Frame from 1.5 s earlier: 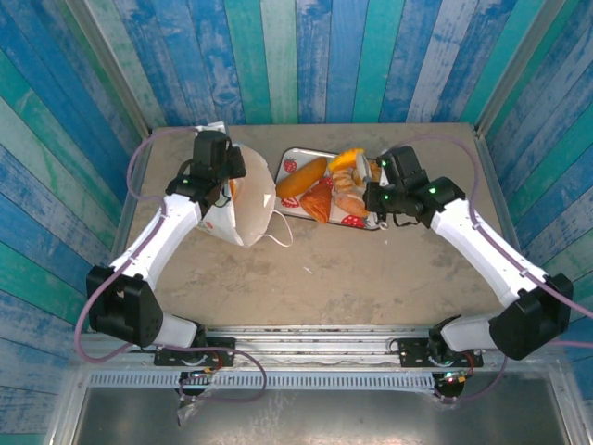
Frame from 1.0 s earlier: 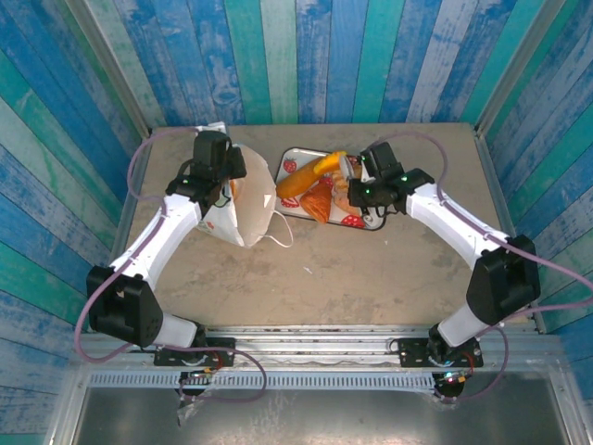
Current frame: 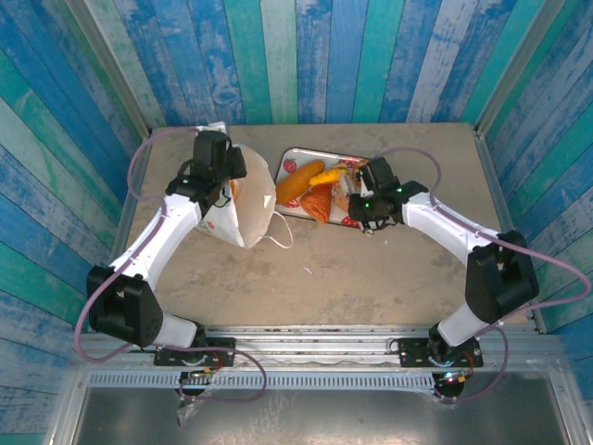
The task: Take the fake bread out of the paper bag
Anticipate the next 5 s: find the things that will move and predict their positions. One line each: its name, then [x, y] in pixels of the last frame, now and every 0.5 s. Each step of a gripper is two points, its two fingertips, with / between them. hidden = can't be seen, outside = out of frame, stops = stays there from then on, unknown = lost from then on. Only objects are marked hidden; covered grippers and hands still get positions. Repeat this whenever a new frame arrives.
white-tipped metal tongs: [357, 201] [354, 202] [351, 203] [335, 207] [298, 217] [273, 222] [265, 217] [260, 213] [263, 210] [258, 211] [252, 218]
robot's left gripper: [232, 155]/[233, 155] [232, 155]/[233, 155] [232, 155]/[233, 155] [232, 155]/[233, 155] [234, 155]/[235, 155] [240, 158]/[240, 158] [243, 165]/[244, 165] [243, 168]/[243, 168] [237, 161]/[237, 161] [236, 159]/[237, 159] [243, 160]/[243, 160]
robot's right gripper: [350, 211]/[359, 211] [353, 218]/[366, 219] [354, 217]/[367, 218] [318, 209]/[330, 208] [280, 230]/[290, 228] [267, 227]/[278, 225] [261, 224]/[273, 223] [258, 224]/[269, 224] [264, 218]/[276, 218] [253, 223]/[264, 221] [254, 232]/[265, 230]

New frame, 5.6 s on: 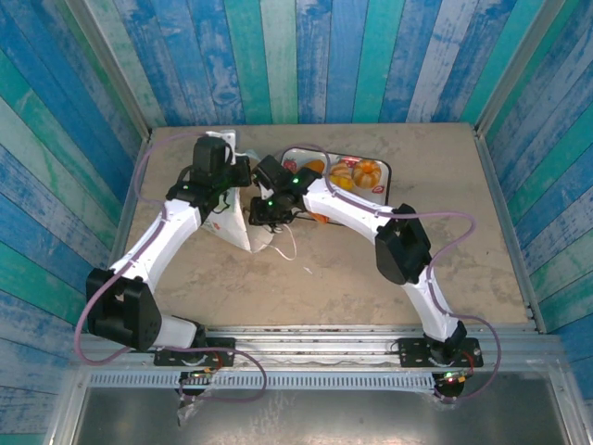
white paper bag: [232, 199] [233, 198] [232, 199] [232, 199] [232, 198] [233, 196] [233, 192] stops
round orange tart: hidden hidden hidden [237, 184] [241, 184] [248, 187] [255, 193] [264, 197] [291, 180] [370, 175] [377, 181]
white-tipped metal tongs: [250, 214] [244, 210] [251, 210] [258, 210] [268, 211] [278, 217] [286, 223] [298, 228] [324, 220] [386, 214] [393, 214]
robot's left gripper: [246, 162]/[246, 162] [248, 163]/[249, 163] [248, 164]/[248, 164] [242, 163]/[243, 163] [238, 163]/[238, 163] [237, 158]/[238, 158] [238, 156]/[239, 156] [240, 147]/[240, 147] [239, 144]/[239, 144] [240, 151]/[240, 151] [240, 152]/[241, 152]
robot's right gripper: [251, 223]/[264, 222] [245, 222]/[258, 222] [249, 222]/[256, 222] [258, 220]/[265, 220] [267, 222]/[273, 221] [274, 227]/[280, 226] [281, 234]/[287, 233] [295, 239]/[302, 237] [320, 229]/[327, 228] [380, 222]/[387, 223] [389, 222]/[396, 224]

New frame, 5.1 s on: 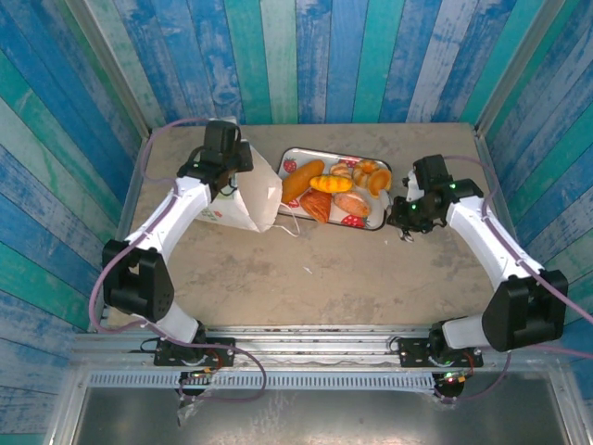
white-tipped metal tongs: [395, 214] [391, 216] [389, 217] [390, 217] [385, 218] [334, 218] [290, 219] [268, 220] [248, 221] [244, 225] [241, 229]
robot's left gripper: [241, 152]/[241, 152] [241, 153]/[241, 153] [241, 153]/[242, 153] [241, 153]/[242, 153] [242, 153]/[242, 153] [240, 153]/[240, 153] [242, 156]/[243, 156] [245, 156]/[245, 156] [242, 167]/[242, 167] stops
robot's right gripper: [389, 222]/[396, 224] [385, 223]/[392, 225] [384, 225]/[392, 227] [384, 224]/[397, 228] [388, 226]/[400, 230] [326, 224]/[337, 223] [270, 231]/[280, 229] [255, 238]/[266, 235] [249, 235]/[260, 232] [243, 235]/[254, 233] [238, 237]/[249, 235]

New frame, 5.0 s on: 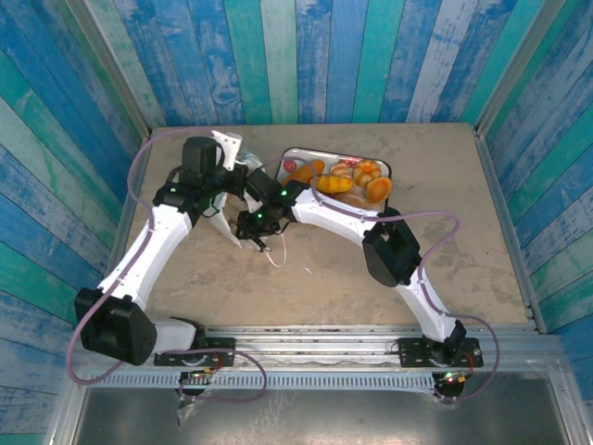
white-tipped metal tongs: [241, 229] [238, 224] [240, 220] [244, 217] [244, 217] [245, 219] [252, 222] [254, 222] [249, 218] [250, 212] [255, 212]
robot's right gripper: [238, 237]/[249, 235] [237, 233]/[250, 232] [238, 230]/[252, 229] [238, 224]/[252, 223] [239, 223]/[253, 222] [240, 226]/[254, 225] [246, 229]/[259, 227] [252, 230]/[266, 228] [245, 229]/[259, 226] [247, 222]/[257, 221] [253, 223]/[262, 221]

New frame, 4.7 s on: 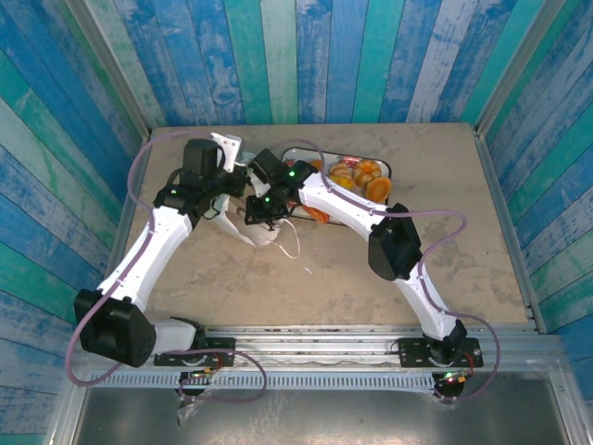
white paper bag: [230, 197] [230, 197] [229, 203] [228, 204] [221, 191] [218, 182] [221, 186] [222, 194] [220, 198] [216, 193] [212, 188]
large oval bread loaf: hidden [232, 196] hidden hidden hidden hidden [221, 196] [227, 197] [236, 199] [248, 199] [266, 195]
white-tipped metal tongs: [249, 212] [258, 212] [263, 209] [257, 213] [245, 212] [239, 212] [246, 217] [257, 224] [268, 229] [282, 231] [300, 229]
robot's left gripper: [243, 169]/[243, 169] [239, 166]/[239, 166] [235, 170]/[235, 170] [236, 171]/[236, 172] [237, 172]/[237, 172] [241, 173]/[241, 173] [238, 172]/[238, 172] [235, 176]/[235, 176] [232, 171]/[232, 171] [227, 164]/[227, 164] [225, 155]/[226, 155]
robot's right gripper: [248, 222]/[257, 220] [258, 224]/[266, 222] [262, 218]/[269, 217] [255, 225]/[263, 224] [240, 225]/[253, 225] [233, 223]/[244, 223] [240, 224]/[245, 224] [257, 231]/[262, 230] [264, 237]/[270, 237] [275, 239]/[281, 238] [296, 241]/[302, 240]

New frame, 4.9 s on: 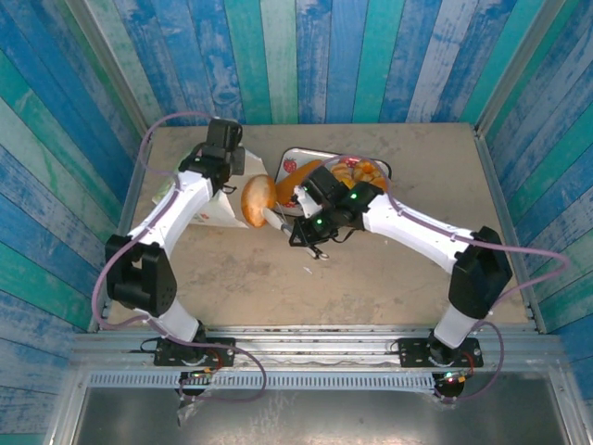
white paper bag: [212, 188] [209, 189] [216, 189] [223, 186] [225, 185] [225, 184] [224, 183] [227, 172] [228, 164] [230, 155] [225, 156]
large oval bread loaf: [258, 199] [295, 180] [305, 182] [305, 180] stops
white-tipped metal tongs: [294, 232] [325, 219] [332, 216] [332, 210] [332, 207] [333, 206] [335, 207] [346, 208] [373, 209] [398, 219] [409, 228]
robot's left gripper: [226, 155]/[226, 155] [223, 158]/[223, 158] [222, 157]/[223, 157] [219, 152]/[219, 152] [217, 151]/[217, 151] [216, 152]/[217, 152] [215, 152]/[215, 152] [214, 146]/[214, 146] [204, 142]/[205, 142] [207, 130]/[208, 130] [196, 120]/[196, 120]
robot's right gripper: [292, 243]/[298, 242] [322, 229]/[328, 228] [331, 227]/[337, 226] [326, 218]/[332, 217] [325, 217]/[335, 217] [325, 215]/[336, 215] [328, 215]/[340, 216] [337, 218]/[347, 218] [366, 217]/[376, 218] [392, 224]/[403, 226] [401, 234]/[412, 236]

